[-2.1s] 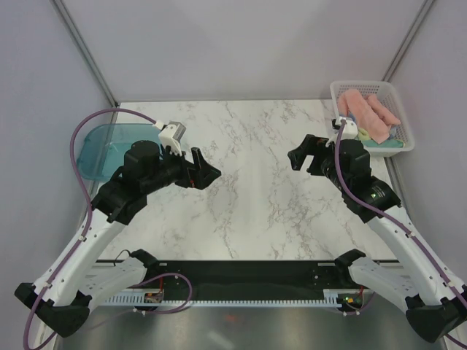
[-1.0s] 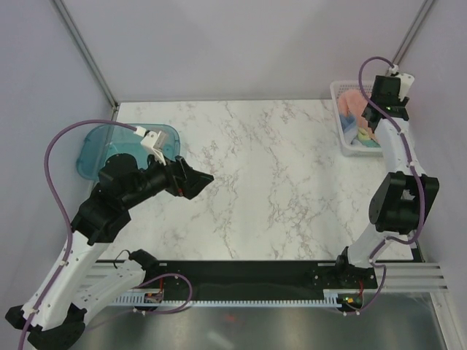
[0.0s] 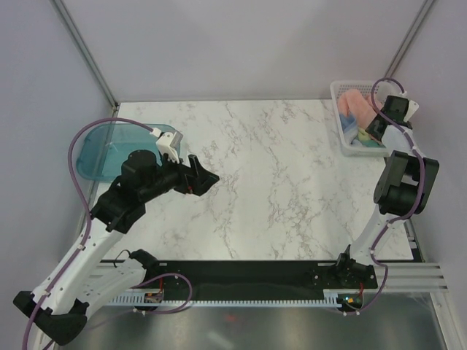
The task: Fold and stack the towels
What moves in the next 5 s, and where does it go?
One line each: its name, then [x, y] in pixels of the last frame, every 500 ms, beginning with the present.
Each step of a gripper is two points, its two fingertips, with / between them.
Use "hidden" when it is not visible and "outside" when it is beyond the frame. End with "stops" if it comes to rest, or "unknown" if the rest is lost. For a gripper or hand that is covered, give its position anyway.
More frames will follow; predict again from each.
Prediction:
pink towel: [369, 114] [369, 114] [367, 112] [392, 101] [340, 133] [323, 148] [324, 155] [324, 157] [324, 157] [324, 157] [324, 151]
robot's left gripper: [198, 171]/[218, 176] [202, 171]/[222, 176] [201, 170]/[220, 175] [195, 161]/[215, 166] [194, 159]/[213, 166] [194, 182]/[213, 183] [199, 190]/[218, 187] [221, 210]/[235, 211] [224, 211]/[238, 211] [231, 205]/[238, 205] [231, 208]/[231, 208]
robot's right gripper: [375, 133]/[388, 141] [384, 130]/[395, 138] [382, 122]/[382, 122] [416, 48]/[416, 48] [324, 67]/[324, 67] [227, 186]/[227, 186] [248, 173]/[255, 171] [277, 210]/[283, 208] [274, 206]/[280, 204] [274, 206]/[280, 204] [278, 202]/[278, 202]

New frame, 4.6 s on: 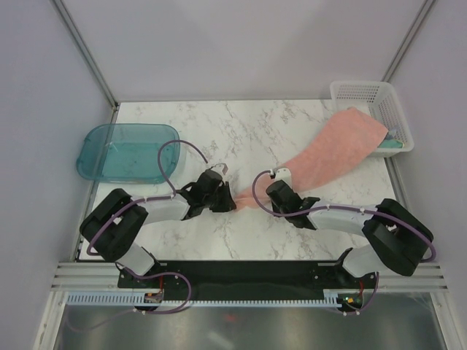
pink towel: [324, 157] [324, 149] [293, 147] [260, 167] [258, 198] [260, 211] stops
robot's left gripper: [233, 206]/[235, 206] [229, 200]/[229, 200] [204, 129]/[204, 129] [188, 126]/[188, 126] [222, 142]/[222, 142] [238, 183]/[238, 183] [235, 155]/[245, 158] [236, 160]/[245, 162] [238, 164]/[245, 166] [237, 164]/[244, 167] [234, 169]/[242, 172]
robot's right gripper: [275, 205]/[278, 204] [279, 194]/[279, 194] [311, 114]/[311, 114] [323, 99]/[323, 99] [323, 107]/[323, 107] [295, 168]/[295, 168] [296, 159]/[296, 159] stops

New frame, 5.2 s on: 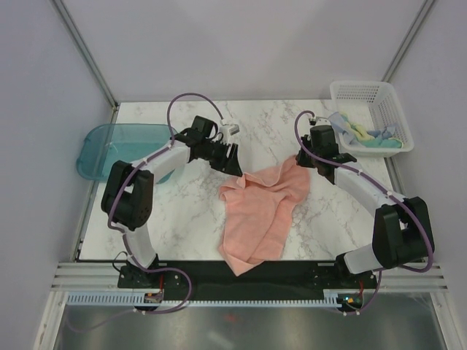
pink towel: [261, 211] [261, 211] [261, 211] [261, 211] [264, 196] [264, 198] [225, 227] stops
robot's left gripper: [234, 172]/[242, 175] [235, 182]/[243, 186] [236, 179]/[244, 183] [240, 179]/[240, 179] [225, 148]/[225, 148] [176, 150]/[176, 150] [165, 140]/[165, 140] [227, 157]/[227, 157] [223, 162]/[223, 162] [224, 155]/[224, 155] [223, 159]/[223, 159]
robot's right gripper: [298, 158]/[298, 158] [298, 157]/[298, 157] [297, 157]/[297, 157] [297, 159]/[297, 159] [316, 129]/[316, 129] [390, 148]/[390, 148] [446, 109]/[446, 109] [289, 172]/[297, 172] [251, 200]/[259, 199] [239, 215]/[248, 215] [238, 219]/[245, 220]

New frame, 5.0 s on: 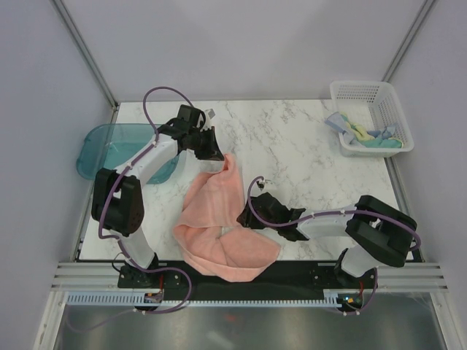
pink towel: [223, 227] [224, 222] [240, 188] [269, 160] [252, 148] [282, 171] [269, 149] [260, 147] [261, 135] [261, 155] [261, 166]
robot's left gripper: [223, 159]/[223, 159] [221, 152]/[221, 152] [199, 119]/[199, 119] [204, 85]/[204, 85] [200, 73]/[200, 73] [175, 133]/[175, 133] [199, 54]/[199, 54] [204, 55]/[204, 55] [213, 55]/[213, 55] [217, 105]/[217, 105] [220, 145]/[220, 145]
robot's right gripper: [237, 219]/[244, 219] [252, 201]/[252, 201] [315, 132]/[315, 132] [350, 73]/[350, 73] [304, 77]/[304, 77] [375, 113]/[375, 113] [331, 27]/[331, 27] [303, 49]/[303, 49] [298, 46]/[298, 46] [299, 92]/[299, 92] [303, 137]/[303, 137]

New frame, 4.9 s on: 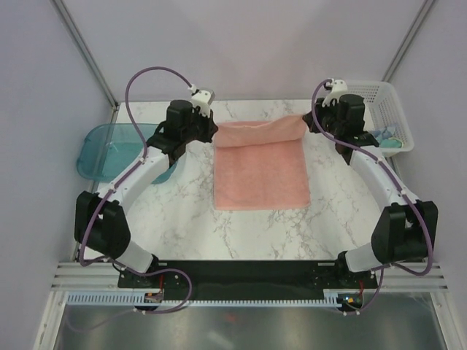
pink towel: [261, 165] [262, 168] [262, 170] [263, 172] stops
robot's left gripper: [217, 128]/[217, 128] [227, 176]/[227, 176] [220, 186]/[220, 186] [222, 193]/[222, 193] [221, 206]/[221, 206] [221, 209]/[221, 209] [222, 210]/[222, 210] [223, 210]/[223, 210] [223, 210]/[223, 210] [223, 210]/[223, 210] [223, 204]/[223, 204]
robot's right gripper: [305, 117]/[305, 117] [305, 164]/[305, 164] [308, 181]/[308, 181] [307, 188]/[312, 190] [307, 193]/[313, 197] [307, 198]/[313, 203] [303, 200]/[308, 205] [305, 202]/[309, 207] [308, 202]/[311, 206] [312, 203]/[312, 203] [313, 193]/[313, 193]

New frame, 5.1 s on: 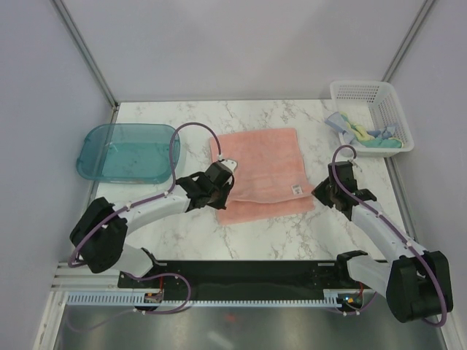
pink towel: [261, 175] [258, 182] [259, 184] [257, 188] [254, 193] stops
robot's left gripper: [224, 202]/[224, 202] [219, 215]/[219, 215] [220, 211]/[220, 211] [215, 221]/[215, 221] [219, 238]/[219, 238] [218, 233]/[228, 237] [202, 204]/[216, 203] [202, 152]/[216, 150] [198, 155]/[210, 155] [200, 161]/[211, 162] [201, 159]/[207, 159]
robot's right gripper: [313, 192]/[313, 192] [311, 208]/[311, 208] [310, 201]/[310, 201] [311, 202]/[311, 202] [308, 222]/[308, 222] [312, 215]/[312, 215] [310, 208]/[318, 214] [285, 146]/[298, 147] [282, 141]/[292, 139] [280, 144]/[286, 142] [282, 146]/[284, 145]

